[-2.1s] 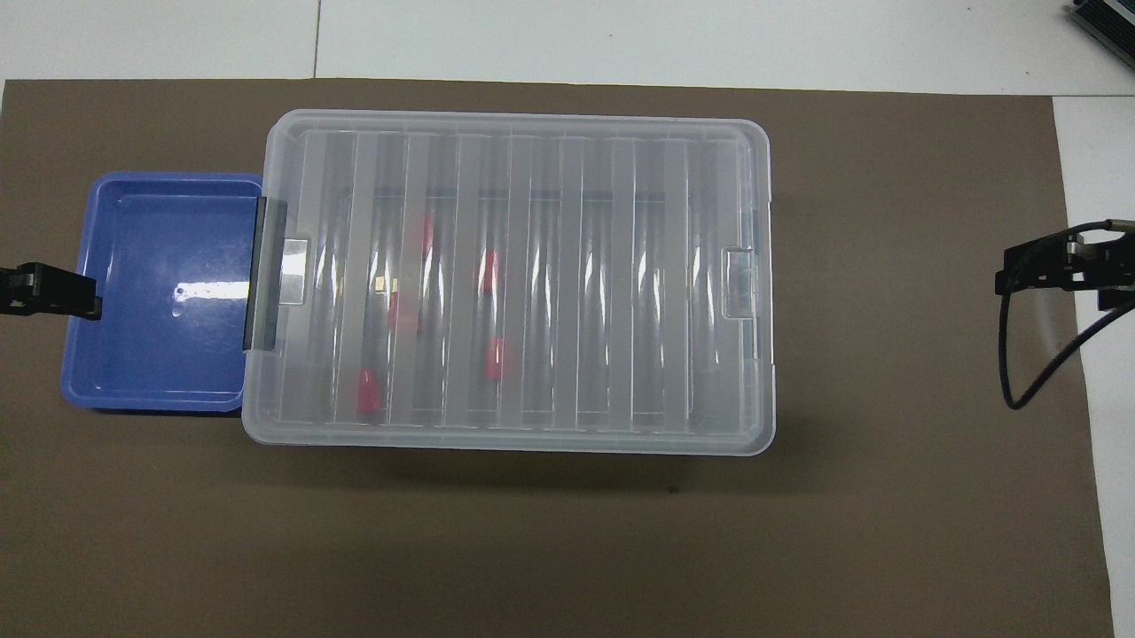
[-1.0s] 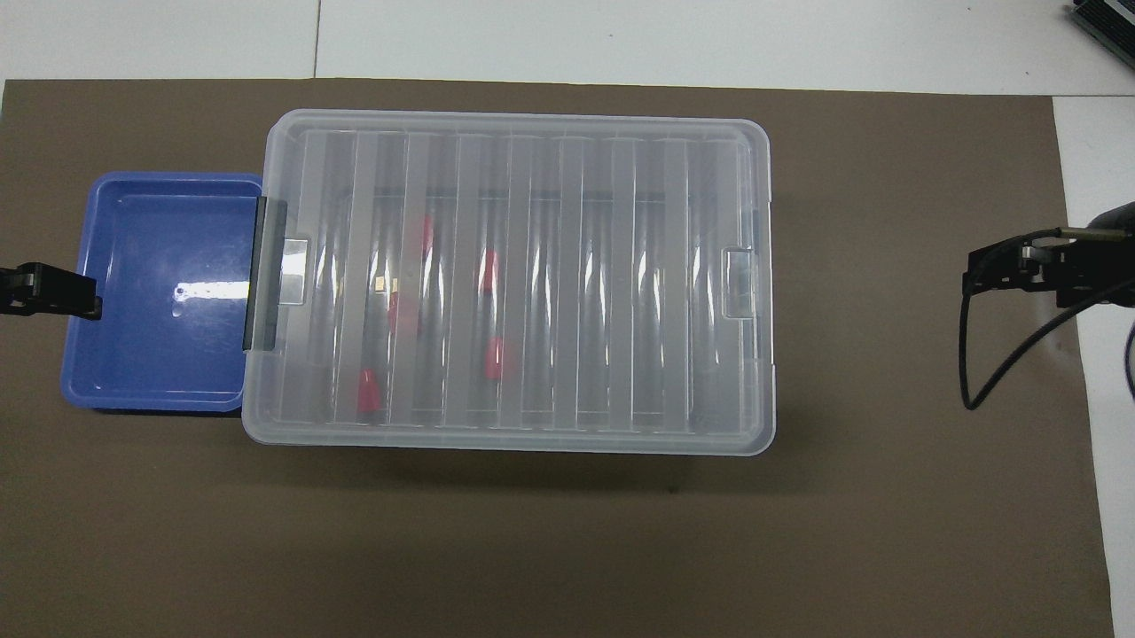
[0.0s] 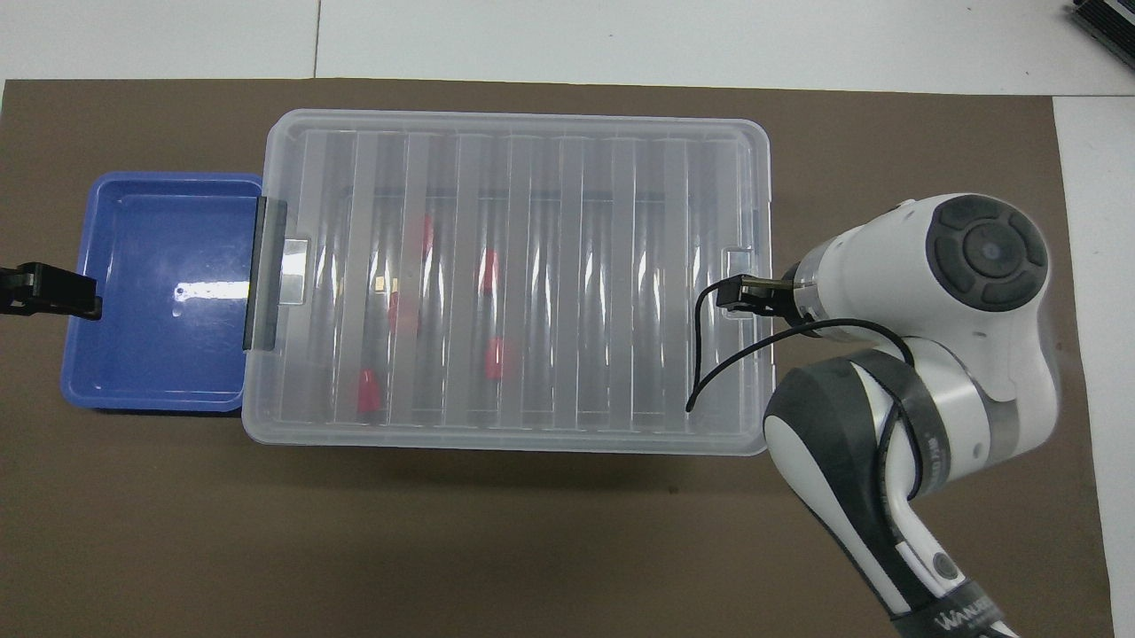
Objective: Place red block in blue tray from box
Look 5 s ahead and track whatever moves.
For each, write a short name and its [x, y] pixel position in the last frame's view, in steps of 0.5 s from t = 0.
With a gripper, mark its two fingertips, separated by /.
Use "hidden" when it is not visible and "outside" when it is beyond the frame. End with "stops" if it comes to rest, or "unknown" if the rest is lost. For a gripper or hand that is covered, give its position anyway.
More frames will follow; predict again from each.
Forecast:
clear plastic lid: [513, 282] [518, 282] [594, 283] [691, 285] [713, 284] [725, 284] stops
red block: [404, 315] [404, 315] [404, 315] [404, 315] [404, 315] [404, 315] [404, 315] [404, 315] [404, 317] [401, 319] [338, 301]
robot's left gripper: [88, 307]/outside [88, 307]/outside [88, 307]/outside [94, 307]/outside [144, 298]/[43, 309] [321, 280]/[232, 298] [384, 262]/[312, 281] [422, 295]/[362, 318] [419, 306]/[376, 322] [406, 313]/[384, 321] [364, 285]/[339, 296]
robot's right gripper: [810, 317]/[736, 306] [848, 318]/[774, 313] [912, 312]/[839, 317] [1003, 306]/[931, 319] [1034, 298]/[962, 313] [1044, 293]/[969, 309] [1069, 294]/[982, 297] [1035, 286]/[941, 272] [1025, 272]/[929, 250] [1046, 273]/[950, 248] [1062, 273]/[966, 247]

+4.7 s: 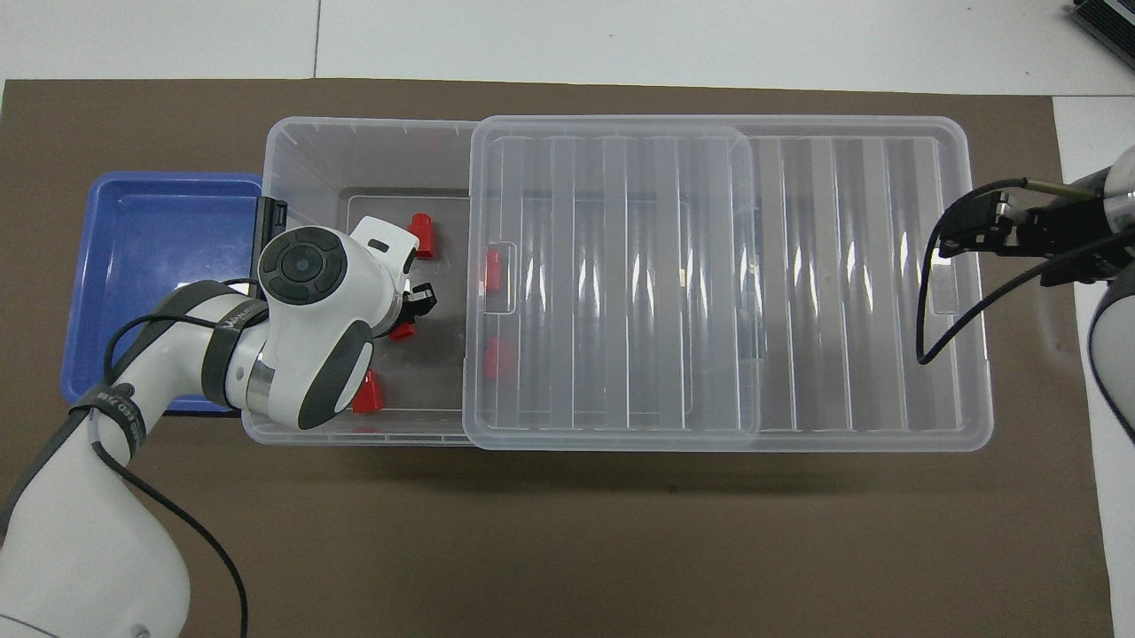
clear plastic lid: [725, 284] [725, 284] [725, 284] [725, 284] [725, 284] [725, 284] [725, 284] [725, 284] [725, 284] [702, 284] [614, 284]
red block: [399, 319] [284, 287] [202, 289] [125, 278] [156, 293] [162, 297] [172, 298] stops
robot's left gripper: [393, 299]/[370, 308] [295, 277]/[267, 288] [151, 265]/[120, 268] [135, 274]/[108, 272] [167, 296]/[144, 293] [169, 297]/[146, 295] [186, 296]/[160, 295] [177, 288]/[111, 285] [99, 285]/[17, 282] [56, 320]/outside [95, 325]/outside
robot's right gripper: [1063, 272]/[968, 245] [1067, 280]/[969, 255] [1081, 288]/[981, 269] [1086, 301]/[988, 282] [1087, 303]/[989, 287] [1088, 294]/[990, 278] [1107, 277]/[1048, 268] [1081, 276]/[1080, 276] [1019, 276]/[1018, 276] [955, 278]/[954, 278] [860, 285]/[860, 285]

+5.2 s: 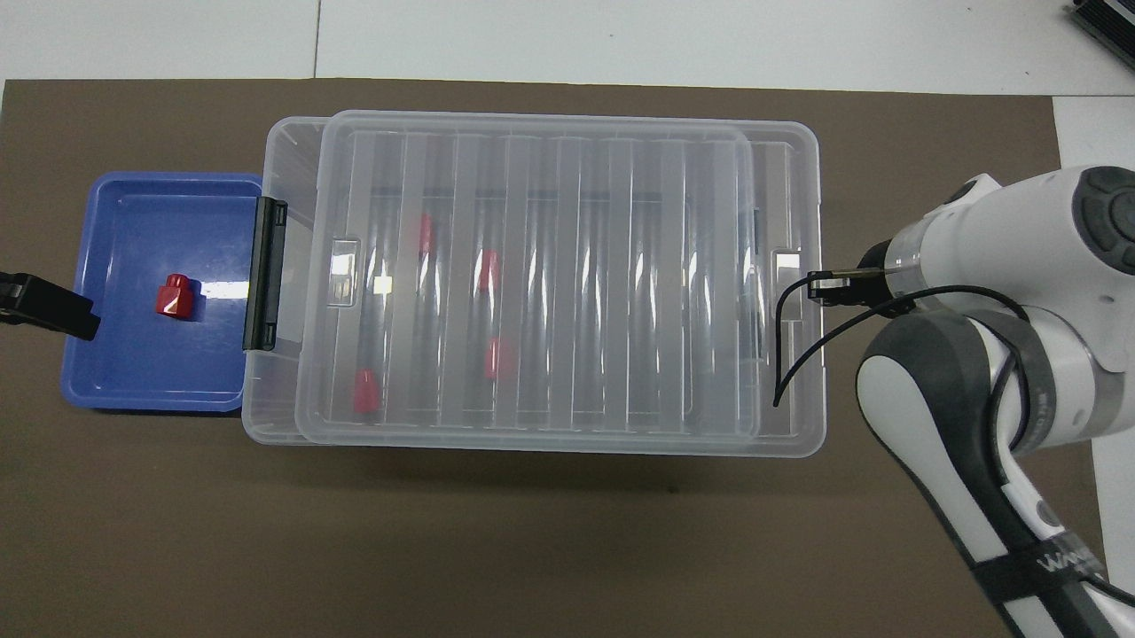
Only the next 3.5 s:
clear plastic lid: [566, 284] [532, 282] [504, 280] stops
robot's left gripper: [84, 326]/outside [61, 324]/outside [64, 316]/outside [76, 298]/outside stops
robot's right gripper: [828, 295]/[828, 295] [796, 297]/[796, 297] [778, 299]/[777, 299] [827, 293]/[819, 292] [1001, 293]/[927, 278] [1085, 281]/[991, 261] [1097, 304]/[1002, 283] unknown

